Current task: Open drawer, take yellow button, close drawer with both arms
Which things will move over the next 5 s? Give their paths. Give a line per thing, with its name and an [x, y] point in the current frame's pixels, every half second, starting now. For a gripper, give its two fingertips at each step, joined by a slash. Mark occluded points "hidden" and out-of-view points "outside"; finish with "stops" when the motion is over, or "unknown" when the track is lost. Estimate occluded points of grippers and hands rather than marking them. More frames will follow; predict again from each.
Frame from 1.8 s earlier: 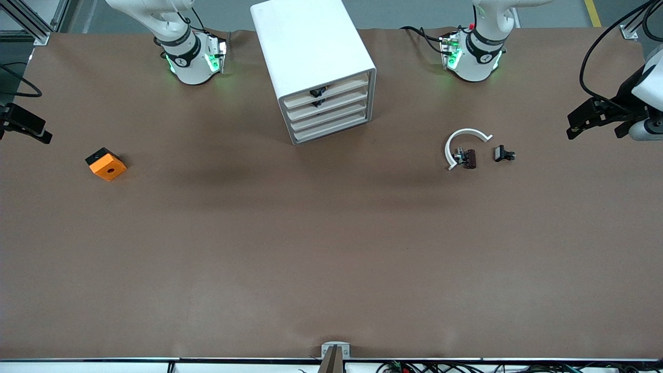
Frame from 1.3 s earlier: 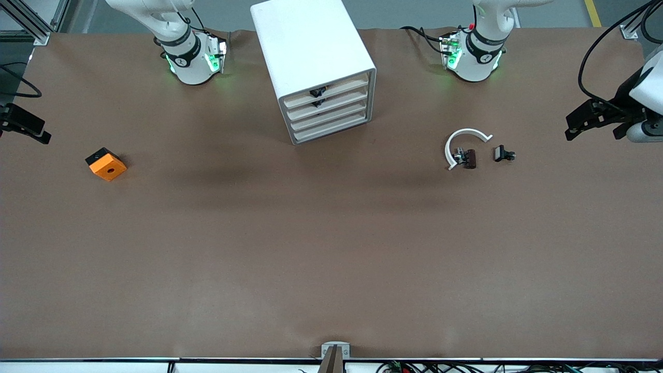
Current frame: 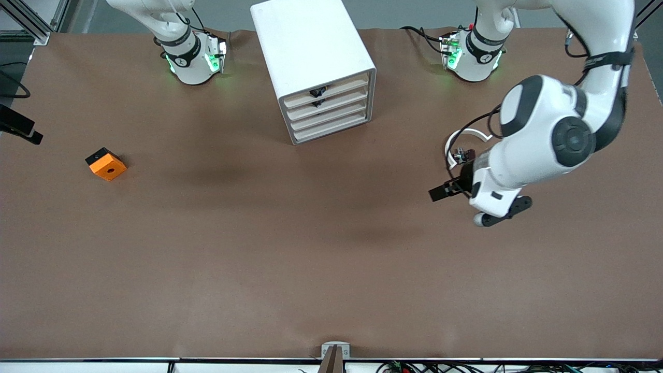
robot's left gripper: [431, 195]/[460, 182] [397, 195]/[415, 168] [420, 176]/[427, 143] [419, 165]/[421, 132] [393, 151]/[389, 122] [374, 142]/[367, 116] [367, 131]/[360, 108] [351, 119]/[349, 100] [342, 112]/[344, 94] [335, 109]/[337, 94] [330, 102]/[332, 89]
robot's right gripper: outside/[39, 141] outside/[32, 153] [11, 158]/[54, 162] [27, 160]/[69, 161] [42, 153]/[83, 153] [60, 150]/[101, 149] [38, 150]/[80, 151] [25, 148]/[67, 151] stops

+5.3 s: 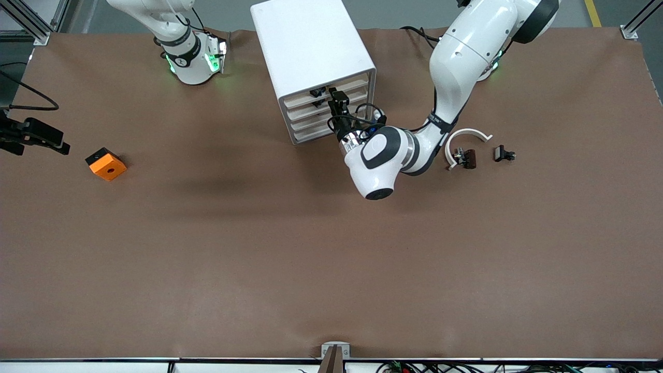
white top drawer: [327, 88] [327, 88] [328, 90] [332, 100] [334, 106] stops
yellow button with black base: [319, 91] [319, 91] [321, 92] [331, 101] [336, 113] [339, 124] stops
robot's left gripper: [330, 100]/[330, 88] [329, 94]/[329, 90] [331, 97]/[330, 93] [339, 111]/[338, 108] [345, 124]/[345, 121] [349, 138]/[349, 131] [362, 167]/[362, 142] [401, 193]/[405, 163] [422, 201]/[430, 168] [436, 209]/[444, 176] [448, 215]/[459, 183]
robot's right gripper: [25, 151]/[67, 151] [27, 151]/[68, 153] [28, 151]/[69, 153] [55, 153]/[95, 154] [93, 150]/[130, 156] [161, 146]/[195, 159] [247, 135]/[277, 151] [303, 115]/[329, 132] [318, 119]/[342, 138] [320, 123]/[345, 141] [323, 124]/[344, 140]

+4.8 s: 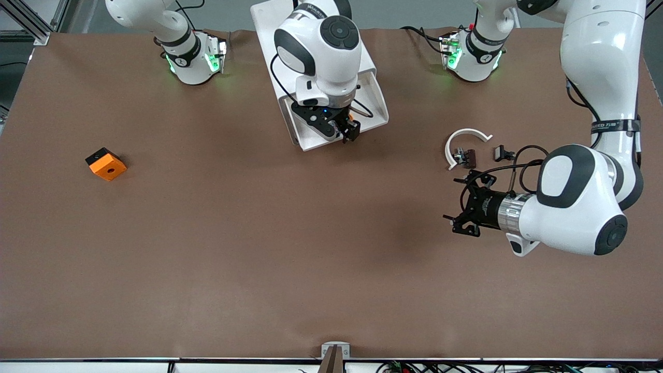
white top drawer: [337, 111] [337, 111] [337, 112] [337, 112] [337, 112] [337, 112] [337, 112] [337, 112] [334, 108] [332, 102] [330, 96]
yellow button with black base: [339, 124] [339, 124] [340, 125] [329, 134] [268, 160] [191, 192] [132, 215] [115, 223] [121, 222] stops
robot's left gripper: [445, 214]/[455, 181] [450, 215]/[463, 184] [450, 215]/[462, 183] [449, 215]/[462, 183] [446, 214]/[460, 182] [412, 212]/[432, 186] [364, 185]/[391, 167] [338, 166]/[367, 155] [330, 145]/[359, 137] [321, 129]/[350, 123] [315, 116]/[344, 112]
robot's right gripper: [322, 123]/[345, 140] [327, 127]/[341, 137] [331, 126]/[342, 134] [325, 134]/[336, 141] [249, 163]/[263, 170] [159, 209]/[173, 212] [122, 224]/[135, 225] [107, 230]/[119, 230] [114, 229]/[126, 228] [114, 228]/[127, 228] [103, 228]/[130, 227]

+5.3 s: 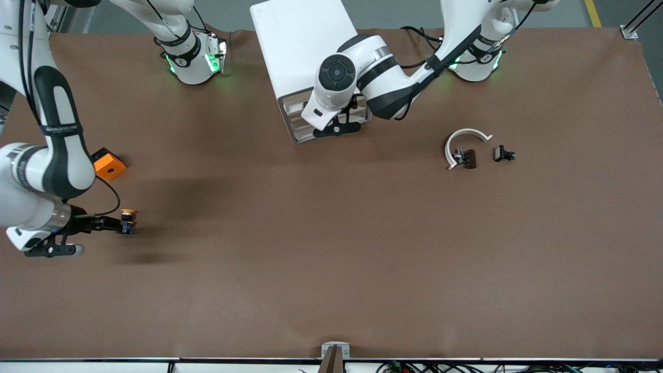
robot's left gripper: [313, 113]/[342, 108] [307, 108]/[335, 103] [307, 110]/[334, 103] [338, 171]/[365, 159] [420, 227]/[446, 209] [469, 231]/[500, 213] [498, 213]/[535, 200] [544, 177]/[586, 168] [550, 119]/[595, 115] [553, 96]/[598, 96] [553, 97]/[599, 97]
robot's right gripper: [90, 230]/[119, 228] [66, 214]/[100, 212] [53, 196]/[89, 195] [55, 191]/[92, 189] [30, 186]/[71, 186] [18, 164]/[61, 164] [18, 141]/[61, 141] [23, 132]/[65, 131] [30, 121]/[71, 120] [27, 117]/[69, 117] [24, 117]/[66, 117]

